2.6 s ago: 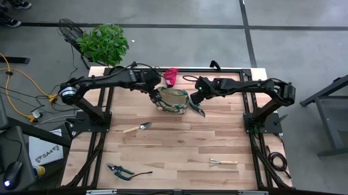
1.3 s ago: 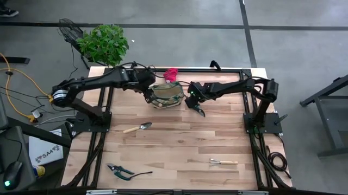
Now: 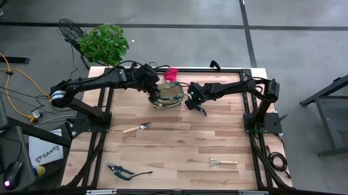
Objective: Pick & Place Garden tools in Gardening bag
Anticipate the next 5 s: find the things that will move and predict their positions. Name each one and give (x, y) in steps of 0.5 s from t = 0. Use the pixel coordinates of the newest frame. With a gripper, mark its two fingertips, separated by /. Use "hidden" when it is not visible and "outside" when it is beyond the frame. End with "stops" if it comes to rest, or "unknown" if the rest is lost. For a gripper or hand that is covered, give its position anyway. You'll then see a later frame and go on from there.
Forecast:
green garden snips: (198, 107) (205, 99) (199, 90) (194, 84) (192, 82) (188, 82) (187, 82) (186, 82) (184, 83) (182, 83) (179, 84)
robot's left gripper: (157, 86)/(160, 91) (157, 87)/(160, 93) (158, 92)/(161, 99) (162, 104)/(165, 111) (167, 108)/(170, 116) (175, 112)/(178, 120) (177, 109)/(181, 116) (178, 107)/(182, 114) stops
robot's right gripper: (194, 99)/(195, 98) (199, 88)/(200, 87) (190, 81)/(191, 80) (195, 79)/(195, 78) (190, 79)/(191, 78) (189, 79)/(189, 78) (187, 80)/(187, 79) (185, 80)/(184, 79) (181, 82)/(181, 80) (179, 82)/(178, 80) (178, 81)/(178, 80)

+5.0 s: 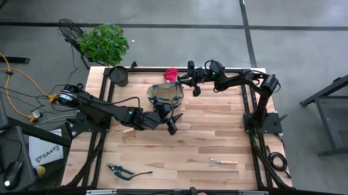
green patterned gardening bag: (165, 95) (164, 96) (163, 96) (162, 97) (161, 97) (160, 97) (158, 97) (157, 98) (158, 98) (159, 97) (160, 96)
green garden snips: (179, 84) (178, 85) (177, 85) (176, 85) (175, 86) (173, 87) (172, 87) stops
robot's right gripper: (178, 81)/(178, 80) (177, 82)/(177, 80) (176, 83)/(175, 81) (175, 84)/(174, 83) (174, 82)/(173, 81) (172, 85)/(172, 84) (172, 84)/(172, 83) (169, 84)/(169, 82) (170, 87)/(170, 86) (170, 81)/(170, 80) (170, 80)/(171, 79)

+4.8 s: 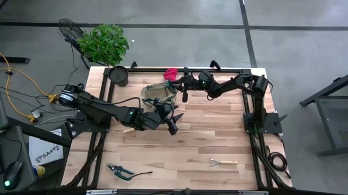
green garden snips: (169, 86) (170, 85) (171, 86) (175, 86) (176, 85) (176, 85) (176, 84) (176, 84) (176, 84) (177, 85) (178, 86)
robot's left gripper: (179, 106)/(183, 113) (179, 106)/(183, 113) (179, 106)/(183, 113) (179, 107)/(183, 114) (179, 107)/(183, 114) (179, 107)/(183, 114) (179, 107)/(184, 114) (179, 107)/(183, 114) (179, 107)/(183, 114) (172, 98)/(179, 104) (166, 97)/(172, 101)
robot's right gripper: (170, 84)/(170, 83) (170, 84)/(170, 83) (170, 83)/(171, 81) (172, 82)/(172, 80) (174, 80)/(174, 77) (177, 77)/(177, 77) (177, 81)/(177, 81) (177, 82)/(177, 82) (176, 77)/(176, 76) (175, 80)/(175, 80) (179, 83)/(179, 83)

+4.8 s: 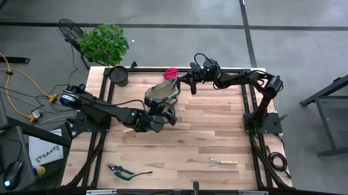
robot's left gripper: (168, 97)/(175, 102) (164, 96)/(171, 100) (161, 97)/(167, 101) (158, 119)/(162, 125) (150, 143)/(151, 151) (137, 160)/(137, 168) (132, 165)/(131, 173) (130, 167)/(129, 175) (129, 167)/(128, 175) (129, 166)/(128, 174) (129, 167)/(128, 170)
robot's right gripper: (178, 81)/(178, 80) (179, 83)/(179, 83) (186, 81)/(186, 81) (193, 94)/(193, 94) (195, 105)/(195, 105) (195, 109)/(195, 109) stops

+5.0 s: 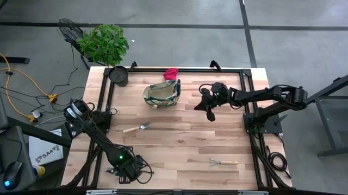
green pruning shears with wrist strap: (120, 172) (121, 172) (131, 171) (148, 162) (164, 147) (177, 131) (171, 114) (154, 102) (144, 97) (137, 93) (139, 96)
robot's left gripper: (129, 167)/(128, 170) (132, 166)/(132, 167) (143, 160)/(143, 162) (153, 150)/(153, 151) (165, 144)/(165, 146) (187, 127)/(186, 129) (181, 108)/(181, 110) (156, 99)/(157, 100) (140, 92)/(141, 93) (136, 88)/(137, 90) (139, 91)/(140, 92)

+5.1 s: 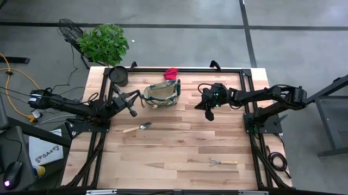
green pruning shears with wrist strap: (139, 96) (140, 97) (141, 98) (143, 96) (147, 93) (148, 92) (148, 93) (149, 95) stops
robot's left gripper: (139, 91)/(140, 92) (140, 93)/(141, 94) (140, 93)/(141, 95) (143, 93)/(143, 94) (146, 88)/(147, 89) (146, 87)/(147, 88) (147, 89)/(148, 90) (149, 91)/(149, 93) (150, 95)/(151, 96) (148, 92)/(148, 94) (146, 93)/(147, 94)

